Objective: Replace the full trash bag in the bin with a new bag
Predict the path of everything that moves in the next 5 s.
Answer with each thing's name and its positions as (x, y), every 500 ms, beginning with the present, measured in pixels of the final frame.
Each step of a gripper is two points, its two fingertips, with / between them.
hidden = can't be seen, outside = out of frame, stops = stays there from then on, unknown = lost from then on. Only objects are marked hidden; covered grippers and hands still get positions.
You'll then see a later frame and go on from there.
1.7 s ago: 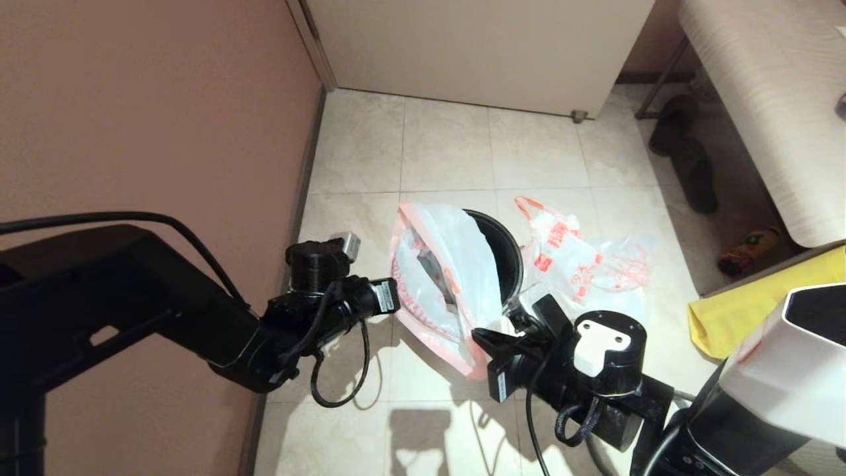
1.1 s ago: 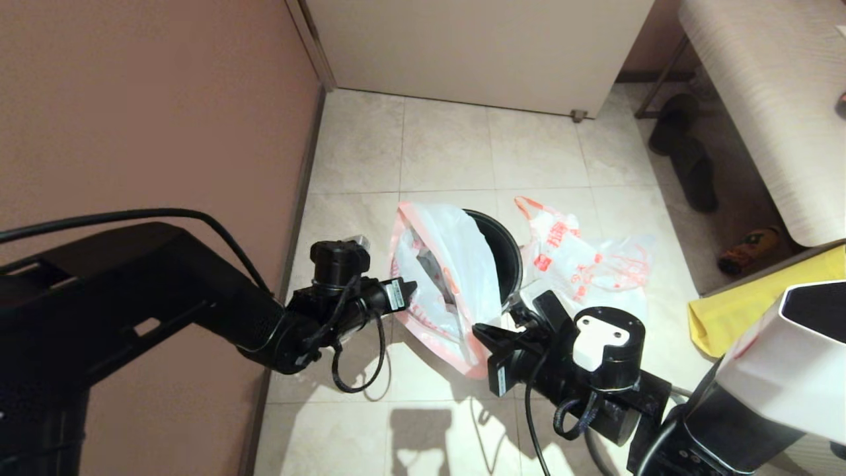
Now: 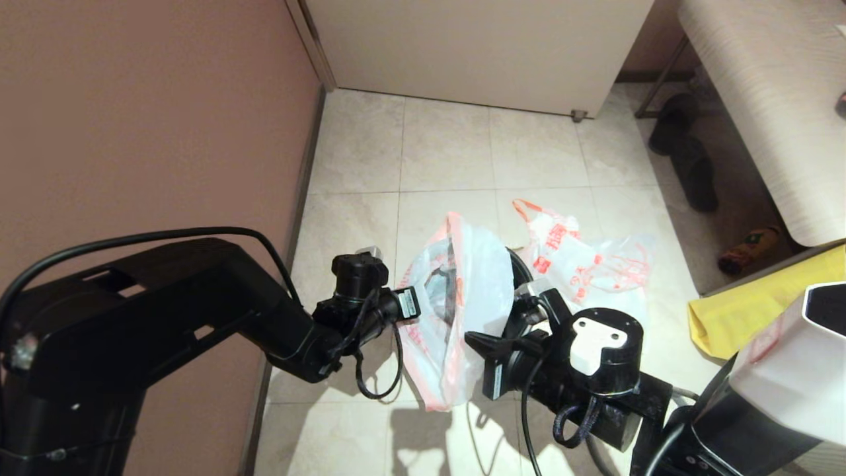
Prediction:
white trash bag with pink rim: (455, 307) (453, 307) (453, 307) (452, 308) (450, 310) (449, 318) (450, 326) (454, 329) (458, 331) stops
robot's left gripper: (404, 294)/(408, 293) (404, 295)/(409, 294) (403, 294)/(407, 293) (403, 295)/(408, 294) (402, 296)/(407, 295) (406, 302)/(411, 301) (409, 309)/(414, 309) (416, 319)/(420, 318) stops
robot's right gripper: (466, 334)/(467, 334) (455, 332)/(455, 332) (472, 314)/(472, 314) (477, 300)/(478, 300) (461, 322)/(462, 321) (440, 309)/(441, 308) (441, 324)/(441, 323) (446, 328)/(446, 327) (449, 341)/(449, 340) (494, 362)/(494, 361) (483, 363)/(483, 361)

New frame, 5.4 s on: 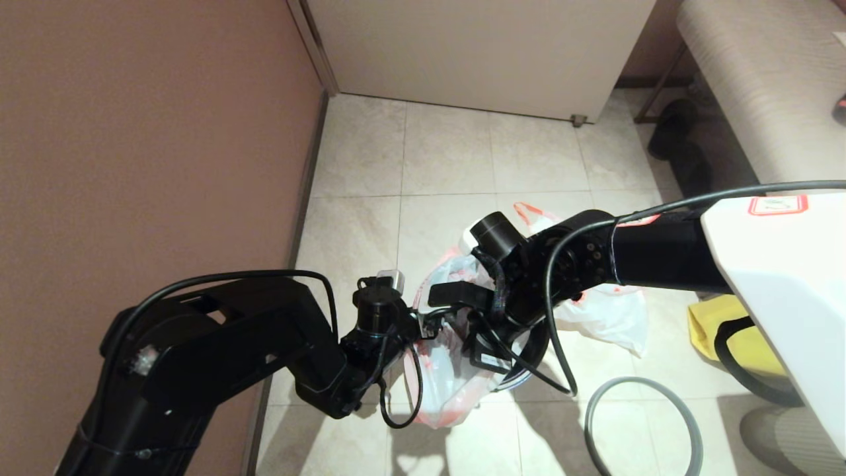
white trash bag with pink rim: (465, 332) (473, 330) (475, 327) (473, 326) (472, 330) (476, 339) (476, 336) (477, 337) (480, 337) stops
robot's right gripper: (463, 349)/(463, 348) (513, 364)/(513, 363) (524, 374)/(524, 373) (527, 367)/(527, 366) (459, 307)/(459, 306) (442, 251)/(443, 250) (493, 250)/(493, 249) (508, 254)/(509, 253) (519, 264)/(520, 263) (543, 287)/(543, 286) (553, 325)/(554, 324)

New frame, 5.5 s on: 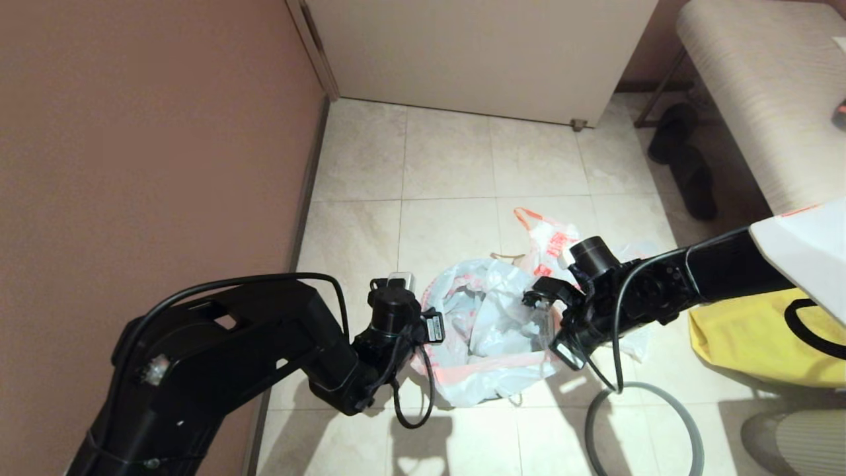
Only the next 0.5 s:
robot's right gripper: (550, 345)/(551, 344) (555, 365)/(556, 364)

